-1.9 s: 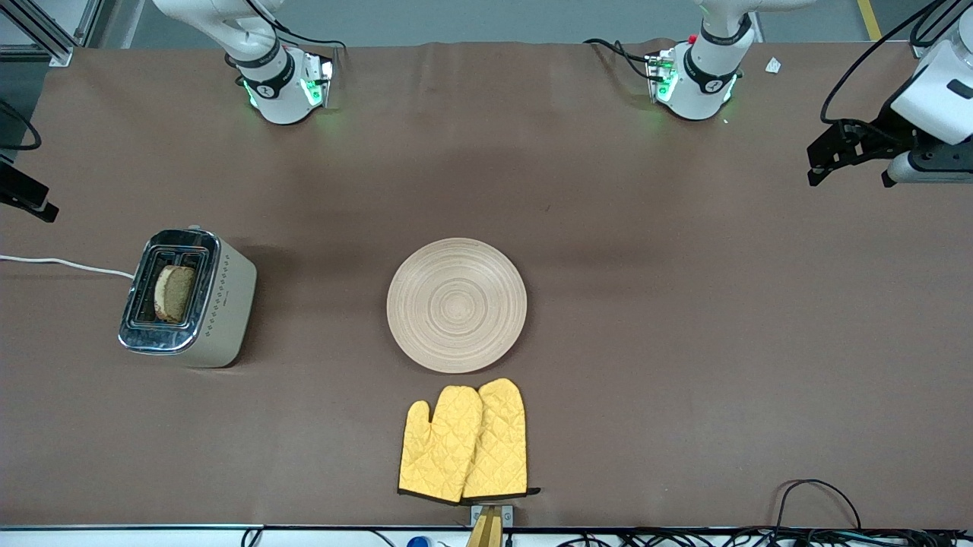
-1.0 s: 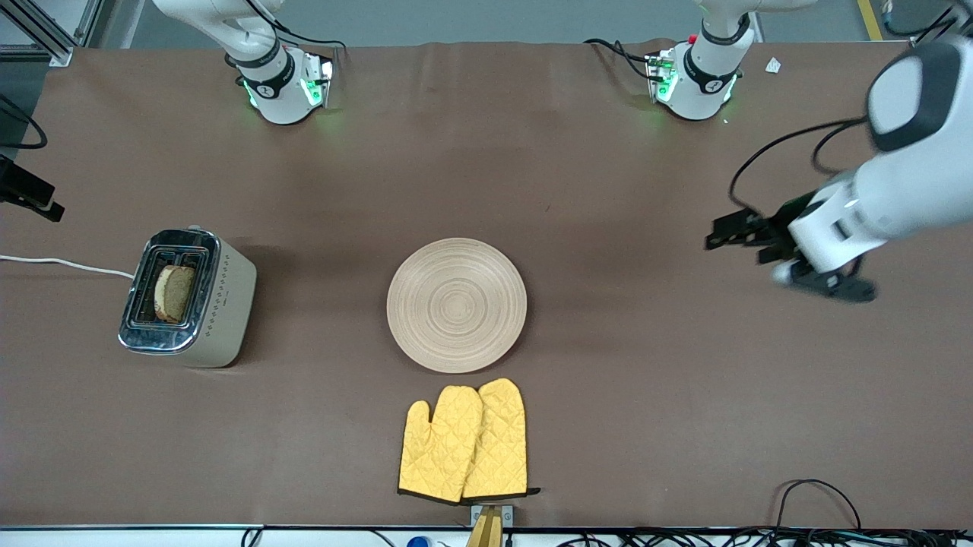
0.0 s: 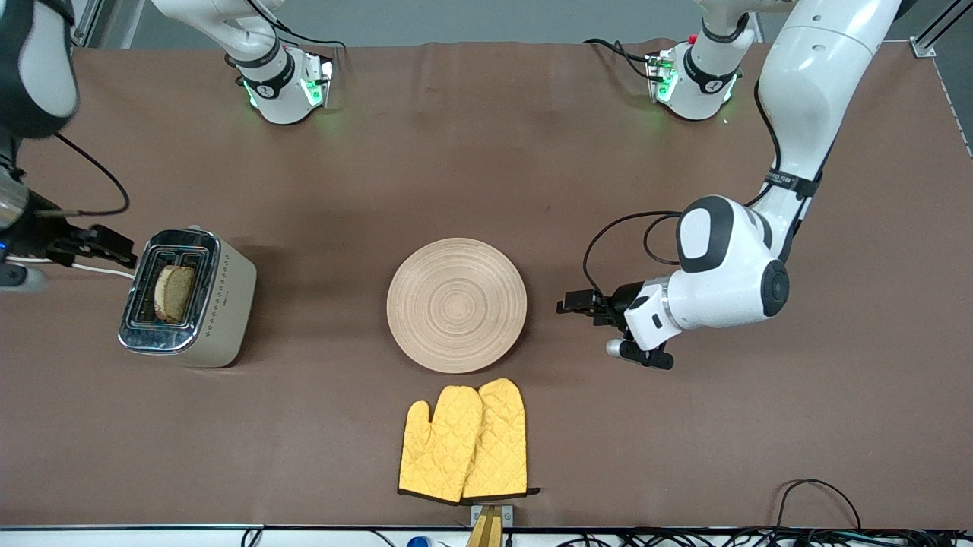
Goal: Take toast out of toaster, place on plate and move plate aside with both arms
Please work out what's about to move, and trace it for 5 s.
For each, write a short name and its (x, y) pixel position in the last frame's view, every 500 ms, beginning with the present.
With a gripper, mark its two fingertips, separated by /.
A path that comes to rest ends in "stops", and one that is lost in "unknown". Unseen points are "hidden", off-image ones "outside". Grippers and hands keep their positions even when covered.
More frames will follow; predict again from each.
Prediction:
slice of toast: (173, 293) (173, 293) (176, 292) (186, 290) (212, 283) (357, 283) (441, 288) (440, 296) (440, 305) stops
robot's right gripper: (73, 261)/(130, 263) (126, 284)/(174, 287) (146, 292)/(178, 294) (166, 295)/(170, 295) (219, 283)/(222, 284) (330, 273)/(334, 274) (425, 282)/(428, 283) (440, 293)/(443, 293) (421, 310)/(424, 310) (406, 311)/(409, 311) (392, 304)/(411, 305)

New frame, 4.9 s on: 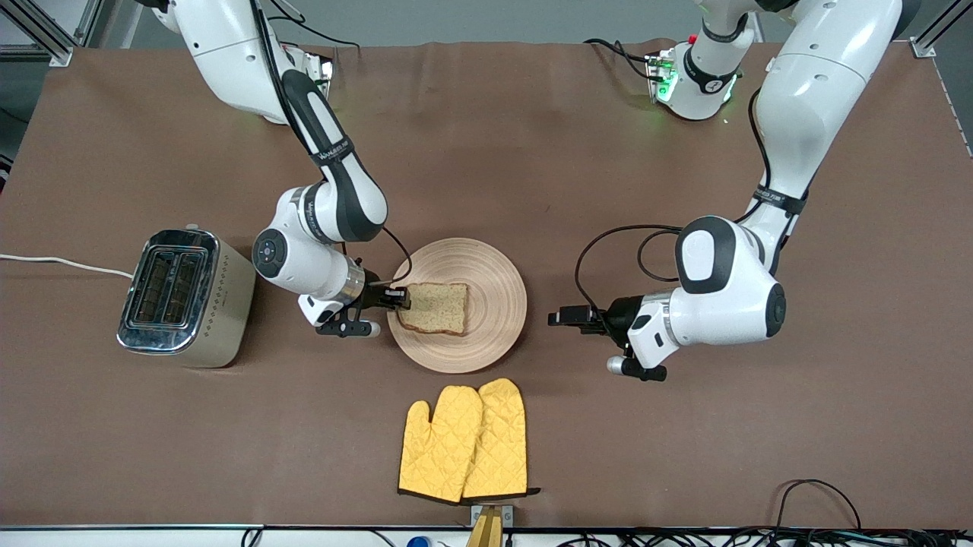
slice of toast: (433, 308) (433, 308) (433, 308) (433, 308) (433, 308) (432, 305) (433, 299) (438, 301) (464, 301) (555, 320) (648, 333)
round wooden plate: (456, 305) (456, 305) (456, 305) (456, 305) (456, 305) (455, 305) (455, 303) (459, 305) (490, 306) (582, 324) (677, 334)
robot's left gripper: (549, 320)/(579, 328) (542, 310)/(572, 318) (525, 304)/(551, 310) (511, 300)/(528, 309) (512, 302)/(525, 311) (510, 303)/(520, 310) (513, 306)/(514, 307) (516, 308)/(517, 309) (549, 310)/(550, 311) (654, 326)/(654, 327) (744, 330)/(745, 331)
robot's right gripper: (393, 305)/(408, 305) (379, 295)/(414, 296) (313, 306)/(347, 308) (159, 266)/(205, 265) (26, 208)/(87, 213) outside/(55, 221) (23, 209)/(89, 215) (20, 207)/(86, 215) (22, 208)/(88, 215) (24, 209)/(90, 216) (36, 216)/(100, 223)

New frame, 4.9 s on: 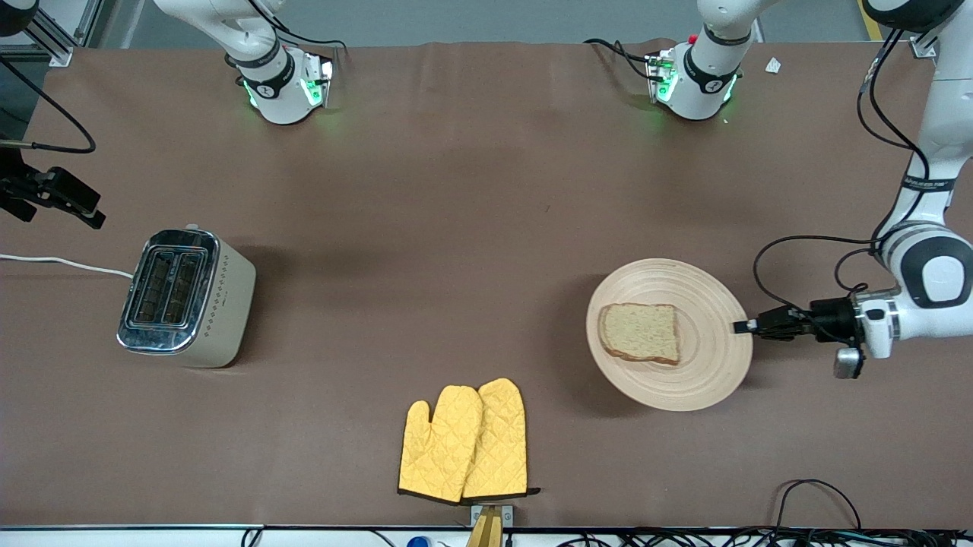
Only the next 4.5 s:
slice of toast: (640, 333) (689, 336) (721, 338) stops
round wooden plate: (669, 334) (717, 335) (746, 337) stops
robot's left gripper: (733, 330)/(733, 331) (788, 322)/(788, 323) (804, 321)/(805, 322) (806, 325)/(809, 327) (818, 336)/(839, 333) (835, 290)/(881, 284) (842, 223)/(909, 214) (843, 180)/(912, 170) (824, 155)/(893, 147) (824, 167)/(890, 160)
robot's right gripper: (34, 216)/(98, 223) (44, 217)/(106, 223) (47, 216)/(108, 223) (46, 217)/(108, 224) (45, 219)/(107, 226) (51, 204)/(108, 211) (38, 196)/(95, 204) (31, 192)/(92, 202) (39, 191)/(100, 200) (39, 191)/(100, 200)

